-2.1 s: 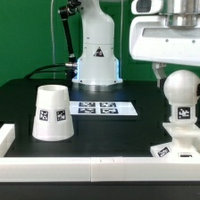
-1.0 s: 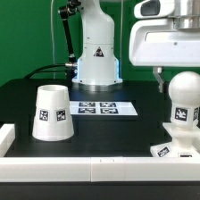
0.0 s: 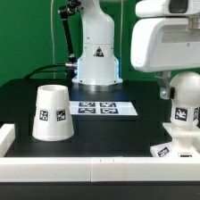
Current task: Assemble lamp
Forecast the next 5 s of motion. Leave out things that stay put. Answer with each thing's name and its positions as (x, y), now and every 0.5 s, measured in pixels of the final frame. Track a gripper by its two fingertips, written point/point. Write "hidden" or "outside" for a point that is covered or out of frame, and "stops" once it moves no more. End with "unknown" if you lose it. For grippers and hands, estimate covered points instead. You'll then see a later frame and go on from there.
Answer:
white lamp bulb: (186, 99) (186, 99) (186, 99) (186, 99) (185, 100) (182, 100) stops
gripper: (171, 97)/outside (174, 99)/(195, 92) (191, 104)/(189, 95) (192, 105)/(182, 96) (189, 104)/(182, 97) (176, 102)/(186, 98) (172, 101)/(195, 100) (167, 100)/outside (163, 100)/(198, 103) (165, 100)/(198, 103) (173, 99)/(195, 104)

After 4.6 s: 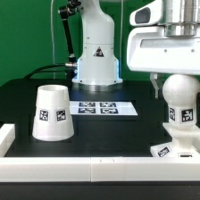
white lamp bulb: (182, 101) (183, 101) (185, 102) stops
gripper: (166, 100)/(198, 103) (175, 99)/(195, 105) (181, 99)/(193, 106) (178, 99)/outside (172, 100)/outside (169, 100)/outside (165, 103)/outside (176, 104)/(197, 97) (190, 103)/(188, 95) (195, 104)/(182, 96) (191, 105)/(182, 98)

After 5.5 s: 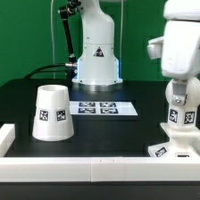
gripper: (180, 104)/(187, 99) (173, 103)/(195, 100) (170, 102)/(198, 102) (165, 101)/outside (167, 100)/outside (172, 99)/(198, 105) (179, 98)/(196, 107) (185, 98)/(195, 107) (180, 95)/outside (172, 96)/outside (166, 98)/outside

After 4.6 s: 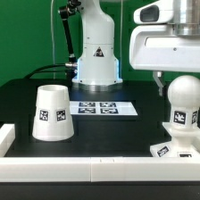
white lamp bulb: (185, 102) (185, 102) (185, 102) (185, 102) (185, 102) (185, 103) (184, 103) (179, 103) (180, 103) (181, 102) (178, 101)
white lamp base: (181, 144) (181, 144) (181, 144) (181, 144) (181, 144) (181, 144) (180, 144) (174, 145) (174, 145) (174, 144) (172, 143)
gripper: (170, 96)/outside (166, 99)/outside (173, 102)/outside (180, 105)/outside (190, 106)/(194, 96) (190, 108)/(182, 96) (187, 107)/(181, 97) (174, 105)/(182, 99) (169, 104)/(188, 100) (165, 102)/(196, 100) (161, 99)/(196, 100)

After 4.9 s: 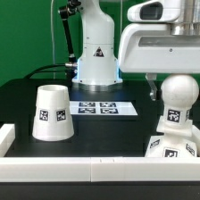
white lamp bulb: (179, 101) (174, 100) (168, 96) (166, 96) (164, 96) stops
white lamp base: (173, 143) (169, 143) (164, 139) (162, 138) (160, 139) stops
gripper: (161, 100)/(196, 100) (157, 100)/(198, 101) (153, 83)/(192, 84) (139, 81)/(176, 81) (101, 85)/(135, 86) (93, 85)/(127, 86) (64, 80)/(98, 81) (50, 85)/(84, 86) (50, 94)/(84, 95) (56, 100)/(83, 101) (68, 100)/(71, 100)

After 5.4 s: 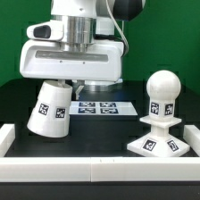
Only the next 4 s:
white lamp shade: (52, 110) (89, 106) (103, 69) (110, 64) (139, 49) (161, 58) (166, 66) (166, 78) (163, 83)
gripper: (68, 100)/(70, 100) (107, 93)/(109, 93) (121, 57)/(123, 56) (131, 48)/(133, 48) (167, 24)/(170, 24) (185, 43)/(188, 43) (185, 49)/(187, 49) (186, 64)/(189, 64) (176, 71)/(189, 70)

